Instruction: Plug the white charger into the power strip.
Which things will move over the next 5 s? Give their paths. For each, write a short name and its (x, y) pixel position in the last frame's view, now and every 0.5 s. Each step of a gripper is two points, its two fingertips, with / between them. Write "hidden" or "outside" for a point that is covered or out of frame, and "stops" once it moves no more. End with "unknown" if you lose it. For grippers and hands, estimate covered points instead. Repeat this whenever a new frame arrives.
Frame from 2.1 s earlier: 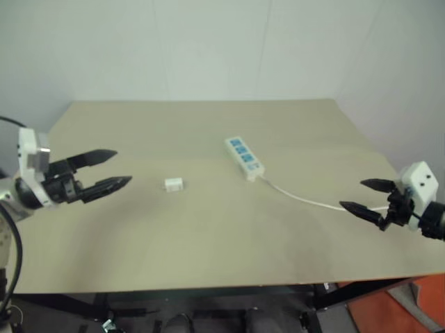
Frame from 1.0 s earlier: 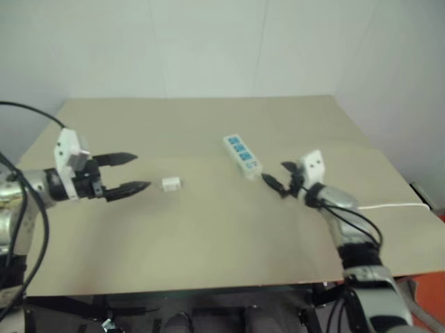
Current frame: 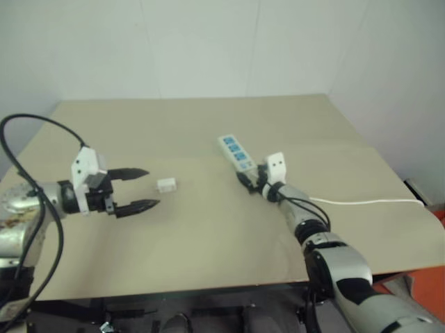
white charger: (166, 185) (163, 186) (163, 186) (165, 185) (168, 184) (168, 184) (167, 184) (167, 184) (167, 184) (167, 184) (181, 164)
white power strip with blue sockets: (238, 157) (233, 157) (233, 157) (238, 165) (251, 200) (219, 214) (211, 216) (207, 216) stops
left gripper: (149, 173)/(161, 201) (151, 175)/(162, 202) (154, 176)/(164, 204) (155, 171)/(165, 200) (166, 152)/(168, 184) (189, 145)/(183, 172) (179, 163)/(173, 186) (176, 167)/(171, 190) (177, 172)/(173, 196) (176, 176)/(174, 193) (192, 156)/(191, 168)
right gripper: (256, 165)/(236, 172) (249, 167)/(231, 173) (249, 165)/(232, 171) (260, 174)/(242, 182) (282, 199)/(270, 218) (253, 204)/(246, 230) (244, 207)/(238, 232) (241, 206)/(234, 232) (240, 205)/(232, 231) stops

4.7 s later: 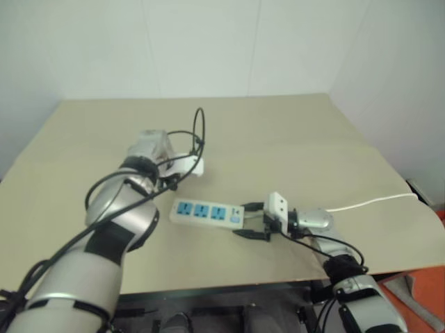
white charger: (167, 184) (191, 151) (186, 172) (200, 188) (214, 204) (219, 206) (220, 206) (219, 209) (218, 212) (220, 212) (223, 213)
left gripper: (176, 178)/(175, 190) (202, 142)/(202, 154) (193, 159)/(194, 167) (206, 175)/(208, 184) (220, 191)/(221, 200) (226, 194)/(227, 204) (226, 194)/(227, 204) (223, 198)/(225, 208) (223, 200)/(225, 212) (201, 204)/(204, 220) (174, 208)/(178, 231)
right gripper: (240, 205)/(232, 231) (237, 203)/(231, 228) (235, 203)/(229, 228) (236, 203)/(230, 228) (236, 204)/(230, 229) (238, 204)/(232, 229) (239, 204)/(233, 229) (239, 205)/(233, 229) (239, 206)/(233, 231) (256, 206)/(251, 232) (277, 206)/(274, 234)

